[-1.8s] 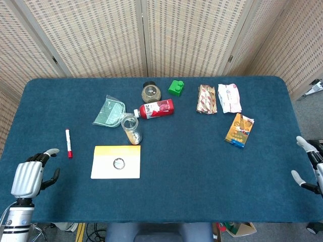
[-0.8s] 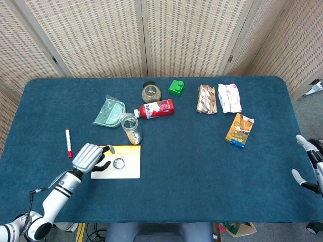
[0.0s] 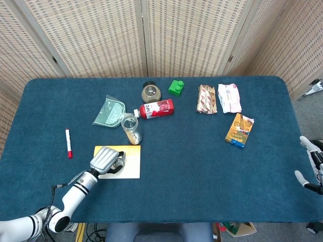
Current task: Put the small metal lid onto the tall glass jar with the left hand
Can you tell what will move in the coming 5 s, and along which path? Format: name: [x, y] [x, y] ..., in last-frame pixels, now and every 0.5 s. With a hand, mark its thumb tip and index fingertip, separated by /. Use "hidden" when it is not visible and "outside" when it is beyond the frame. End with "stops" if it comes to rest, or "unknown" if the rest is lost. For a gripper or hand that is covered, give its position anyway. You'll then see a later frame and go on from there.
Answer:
small metal lid: [119, 163] [119, 164] [118, 163] [115, 154] [115, 137] [125, 125] [128, 122] stops
left robot hand: [121, 166]/[124, 158] [120, 166]/[121, 161] [118, 164]/[119, 160] [114, 155]/[115, 150] [115, 137]/[116, 132] [125, 125]/[125, 120] [128, 121]/[129, 116] [128, 121]/[129, 116] [128, 122]/[130, 116] [129, 121]/[131, 115] [128, 124]/[131, 115]
right robot hand: [296, 171]/[301, 137] [296, 171]/[301, 137] [296, 172]/[301, 137] [296, 172]/[301, 137] [295, 172]/[300, 137] [298, 172]/[304, 138] [300, 173]/[305, 138] [300, 174]/[306, 139] [302, 174]/[308, 139] stops

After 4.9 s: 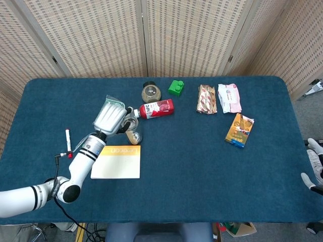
left robot hand: [129, 123]/[132, 114] [127, 130]/[130, 119] [128, 134]/[130, 120] [125, 133]/[127, 120] [124, 134]/[127, 122] [126, 135]/[128, 123] [126, 136]/[129, 124] [126, 136]/[129, 123] [123, 132]/[125, 119] [116, 128]/[120, 112] [90, 133]/[93, 115]
right robot hand: [302, 173]/[309, 139] [302, 173]/[309, 139] [303, 174]/[309, 140] [301, 174]/[308, 140] [301, 174]/[308, 140] [302, 174]/[309, 140] [302, 174]/[309, 140] [303, 174]/[309, 140] [304, 173]/[311, 138] [308, 169]/[316, 134] [307, 166]/[315, 131]

